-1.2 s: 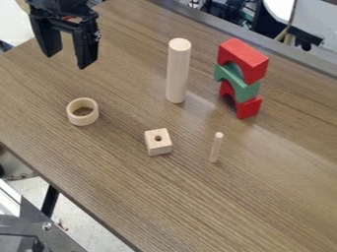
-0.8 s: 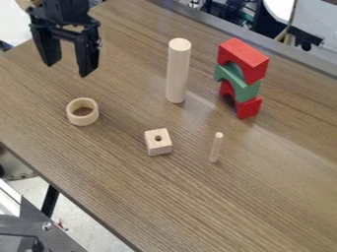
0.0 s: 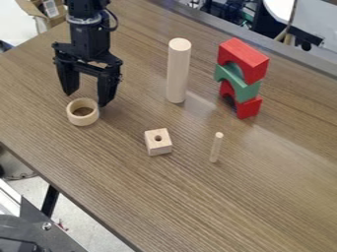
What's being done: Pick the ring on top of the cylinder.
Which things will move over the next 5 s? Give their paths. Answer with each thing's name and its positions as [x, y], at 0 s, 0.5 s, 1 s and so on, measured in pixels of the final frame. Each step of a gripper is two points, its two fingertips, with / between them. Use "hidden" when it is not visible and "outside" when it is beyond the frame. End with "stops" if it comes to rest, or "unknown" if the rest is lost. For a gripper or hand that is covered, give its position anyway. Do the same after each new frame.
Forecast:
wooden ring: [83, 112] [79, 111] [74, 111] [78, 105] [103, 68] [131, 24] [148, 11] [162, 13] [167, 15] [170, 30] [175, 39]
black robot gripper: [71, 93]/[103, 104] [63, 97]/[96, 108] [61, 103]/[91, 110] [68, 97]/[96, 104] [93, 59]/[120, 68] [121, 16]/[148, 26] [138, 3]/[164, 14] [152, 5]/[177, 17] [157, 7]/[182, 19] [163, 22]/[185, 34] [168, 31]/[190, 44]

